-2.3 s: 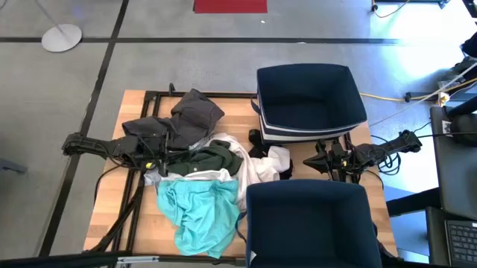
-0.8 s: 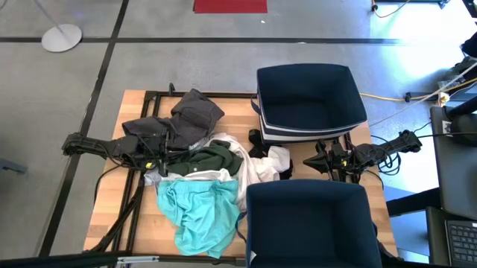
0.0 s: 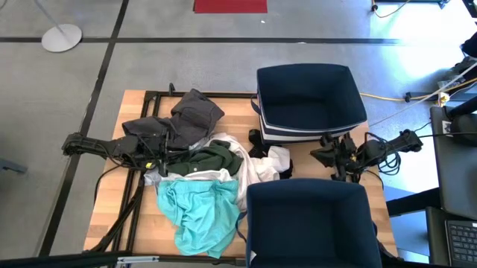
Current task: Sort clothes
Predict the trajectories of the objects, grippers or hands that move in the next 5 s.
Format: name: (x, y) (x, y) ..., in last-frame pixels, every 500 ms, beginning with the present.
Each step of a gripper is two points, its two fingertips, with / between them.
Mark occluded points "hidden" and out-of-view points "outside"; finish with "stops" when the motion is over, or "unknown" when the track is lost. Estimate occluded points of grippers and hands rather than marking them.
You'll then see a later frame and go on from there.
dark green garment: (205, 159) (205, 159) (205, 159) (205, 159) (205, 159) (205, 159) (205, 159) (205, 159) (205, 158) (205, 152) (209, 135)
right gripper: (310, 154)/(310, 152) (285, 145)/(285, 143) (260, 137)/(260, 134) (223, 133)/(223, 130) (202, 147)/(201, 137) (202, 158)/(197, 143) (204, 163)/(199, 147) (202, 159)/(199, 151) (200, 154)/(198, 150) (200, 138)/(199, 134) (214, 104)/(214, 100)

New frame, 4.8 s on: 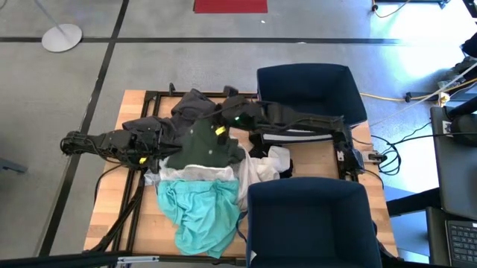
dark green garment: (206, 146) (227, 108) (262, 76) (286, 77) (310, 78) (307, 90) (301, 97) (294, 104) stops
right gripper: (203, 123)/(203, 119) (237, 71)/(238, 68) (273, 37)/(275, 34) (297, 40)/(299, 37) (320, 42)/(322, 39) (310, 67)/(314, 62) (298, 89)/(306, 82) (286, 112)/(297, 102) (288, 92)/(301, 85) (254, 121)/(264, 111) (212, 160)/(216, 147)

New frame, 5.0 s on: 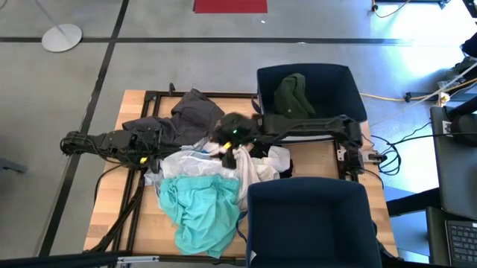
turquoise shorts with white lining: (200, 201) (200, 201) (200, 201) (200, 200) (201, 194) (210, 169) (227, 130) (265, 84) (301, 58) (324, 69) (321, 85)
right gripper: (212, 160)/(216, 147) (209, 181)/(213, 168) (210, 185)/(213, 176) (211, 176)/(211, 173) (210, 150)/(210, 147) (220, 116)/(220, 113) (247, 67)/(248, 64) (308, 27)/(311, 25) (363, 3)/(366, 1) (382, 9)/(385, 7) (354, 40)/(357, 38)

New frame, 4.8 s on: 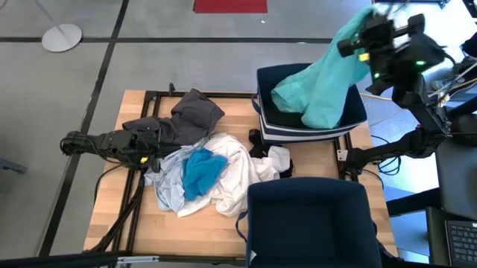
turquoise shorts with white lining: (328, 80) (312, 93) (305, 100) stops
right gripper: (370, 19)/(373, 17) (329, 71)/(332, 69) (306, 85)/(309, 83) (291, 92)/(297, 88) (288, 90)/(301, 83) (254, 117)/(263, 108) (220, 144)/(225, 133) (209, 157)/(212, 145) (204, 165)/(207, 154) (202, 167)/(203, 163) (200, 162)/(200, 159)

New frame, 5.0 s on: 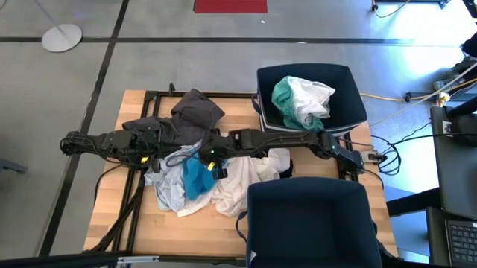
bright blue cloth: (201, 170) (218, 135) (254, 93) (286, 87) (287, 102) (285, 108) (284, 109) stops
right gripper: (200, 162)/(200, 159) (220, 126)/(221, 123) (262, 83)/(263, 80) (294, 77)/(296, 74) (290, 101)/(292, 99) (286, 110)/(288, 107) (282, 112)/(293, 105) (268, 109)/(280, 100) (225, 134)/(231, 123) (197, 152)/(201, 140) (189, 165)/(192, 153)

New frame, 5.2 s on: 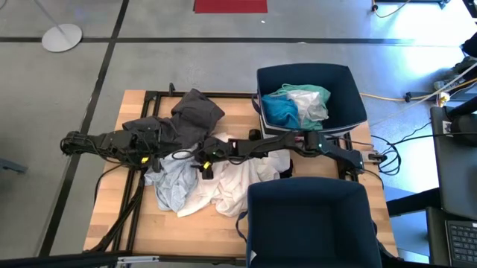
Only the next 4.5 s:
pale blue shirt: (177, 173) (177, 172) (176, 172) (178, 166) (186, 156) (201, 138) (224, 111) (267, 71) (301, 70) (303, 89)
right gripper: (189, 170)/(191, 158) (186, 166)/(187, 158) (183, 161)/(184, 158) (184, 148)/(184, 145) (192, 137)/(192, 134) (208, 117)/(209, 114) (234, 85)/(236, 82) (283, 47)/(286, 44) (326, 47)/(329, 44) (327, 83)/(329, 80)

